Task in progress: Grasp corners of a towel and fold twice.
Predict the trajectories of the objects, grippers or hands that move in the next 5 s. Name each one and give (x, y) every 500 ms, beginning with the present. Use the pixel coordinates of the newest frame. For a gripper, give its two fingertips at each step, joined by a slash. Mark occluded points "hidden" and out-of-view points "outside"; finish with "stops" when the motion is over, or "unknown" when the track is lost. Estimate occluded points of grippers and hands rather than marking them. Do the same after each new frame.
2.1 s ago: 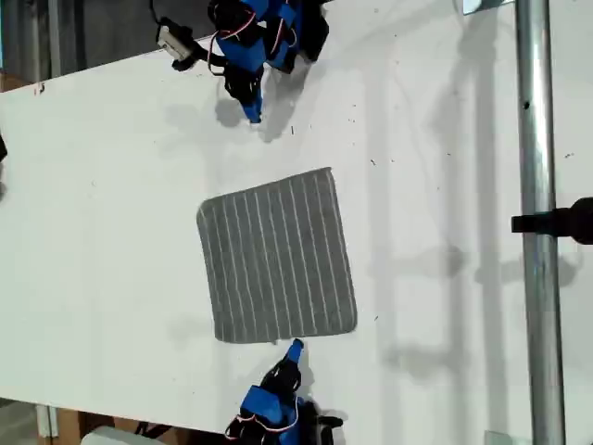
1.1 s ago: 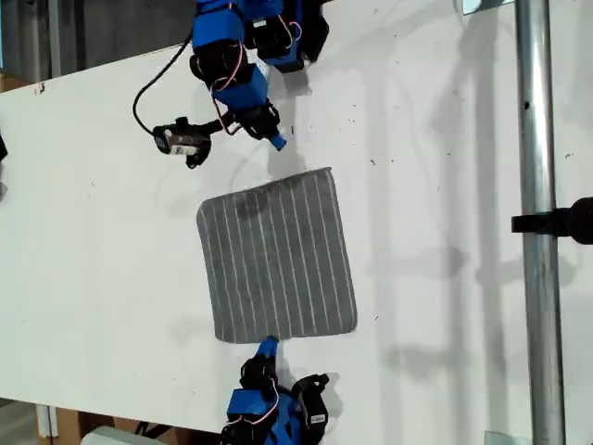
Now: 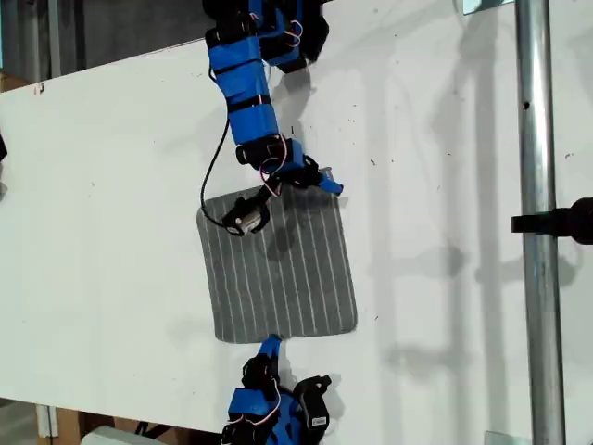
robot's left gripper: (275, 333)/(275, 333) (275, 333)/(275, 333) (269, 337)/(269, 337) (300, 318)/(300, 318) (322, 318)/(302, 336) (337, 303)/(321, 321) (324, 319)/(324, 320) (316, 317)/(310, 327) (335, 323)/(319, 346) (353, 313)/(336, 337) (342, 319)/(325, 344)
robot's right gripper: (311, 175)/(287, 160) (306, 178)/(295, 169) (306, 182)/(306, 181) stops

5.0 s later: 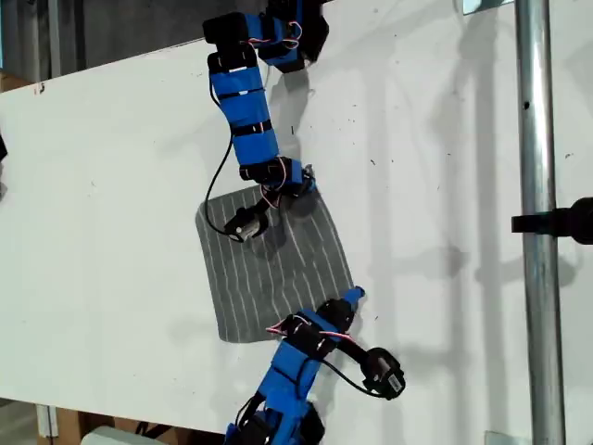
gray striped towel: (274, 257) (274, 257) (270, 259) (284, 254) (282, 248) (253, 248) (258, 248) stops
robot's left gripper: (342, 319)/(325, 344) (339, 316)/(325, 341) (339, 311)/(339, 312) (344, 318)/(343, 319) (306, 315)/(305, 316) (240, 304)/(240, 305) (263, 309)/(263, 310) (272, 320)/(267, 334) (260, 346)/(257, 359) (288, 334)/(288, 335) (289, 334)/(289, 334)
robot's right gripper: (307, 182)/(307, 182) (307, 182)/(307, 182) (308, 183)/(308, 183) (338, 174)/(338, 173) (300, 182)/(299, 182) (232, 184)/(231, 183) (260, 179)/(260, 179) (268, 170)/(261, 160) (247, 125)/(240, 96) (261, 114)/(264, 99) (251, 156)/(252, 131)

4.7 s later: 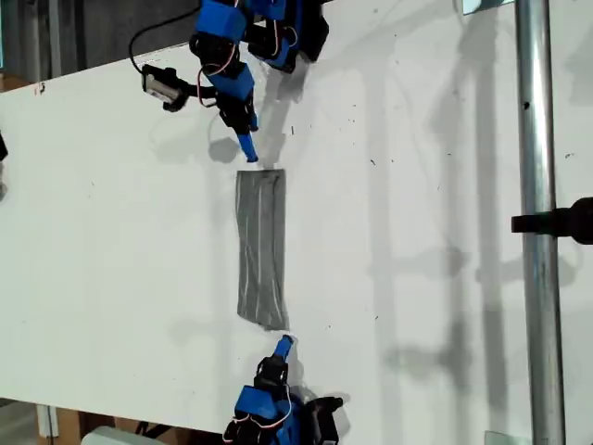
gray striped towel: (261, 248) (261, 248) (260, 254) (265, 212) (269, 199) (267, 227) (265, 233) stops
robot's right gripper: (253, 133)/(255, 110) (254, 163)/(256, 137) (257, 206)/(259, 192) (249, 166)/(249, 165) (249, 176)/(249, 175) (245, 225)/(244, 217) (202, 186)/(204, 181) (208, 176)/(209, 171) (239, 222)/(238, 209) (241, 235)/(239, 220) (251, 233)/(251, 233)

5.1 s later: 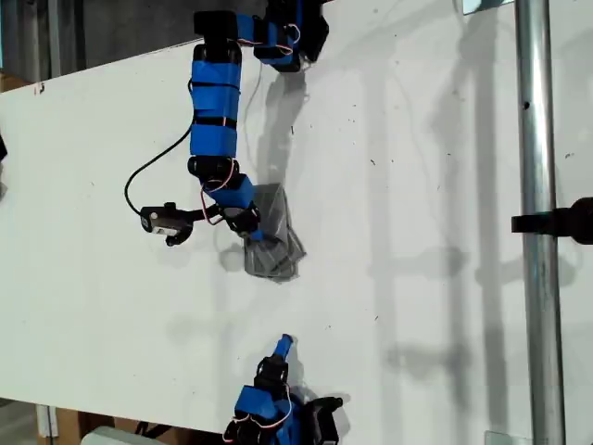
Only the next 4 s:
gray striped towel: (265, 232) (267, 233) (266, 233) (266, 233) (265, 235) (265, 238) (265, 241) (271, 243) (271, 243)
robot's right gripper: (257, 240)/(257, 240) (272, 251)/(270, 248) (224, 234)/(221, 214) (244, 228)/(240, 208) (245, 230)/(245, 229) (254, 248)/(253, 248) (237, 245)/(237, 245) (230, 231)/(226, 221) (237, 134)/(237, 133)

